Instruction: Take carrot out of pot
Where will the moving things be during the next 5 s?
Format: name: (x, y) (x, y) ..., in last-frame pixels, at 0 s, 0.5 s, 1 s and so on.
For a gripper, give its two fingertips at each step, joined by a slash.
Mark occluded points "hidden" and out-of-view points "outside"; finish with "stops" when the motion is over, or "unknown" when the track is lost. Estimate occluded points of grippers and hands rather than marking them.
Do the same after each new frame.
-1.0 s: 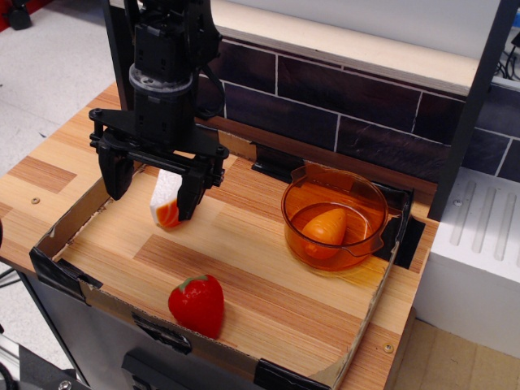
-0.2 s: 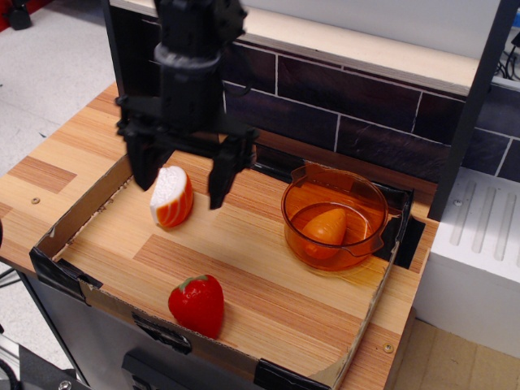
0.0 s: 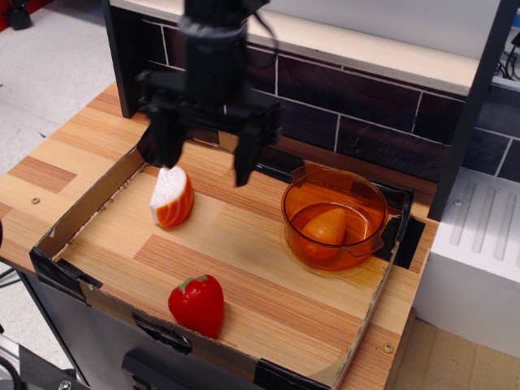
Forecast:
orange toy carrot: (324, 232) (324, 232) (324, 232) (324, 232) (327, 232) (330, 233) (334, 200) (325, 188) (305, 205) (251, 196) (227, 207)
black robot gripper: (168, 167)/(240, 185) (253, 165)/(324, 183) (279, 189)/(348, 206) (295, 210)/(364, 226) (302, 227)/(360, 240) (306, 235)/(355, 246) (310, 204)/(360, 214) (299, 193)/(353, 204) (277, 209)/(335, 222) (226, 199)/(279, 211) (205, 210)/(253, 222)

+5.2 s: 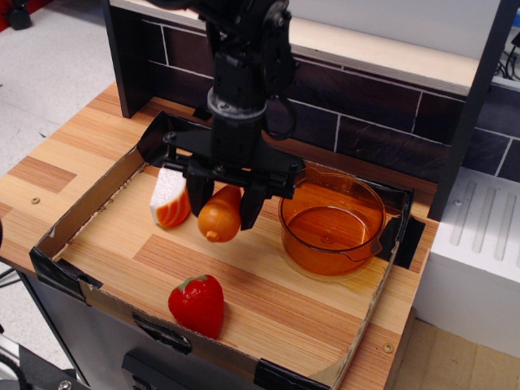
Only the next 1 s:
orange toy carrot: (221, 214) (216, 226) (219, 223)
black robot gripper: (199, 217)/(246, 229) (188, 230)/(252, 247) (184, 237)/(253, 255)

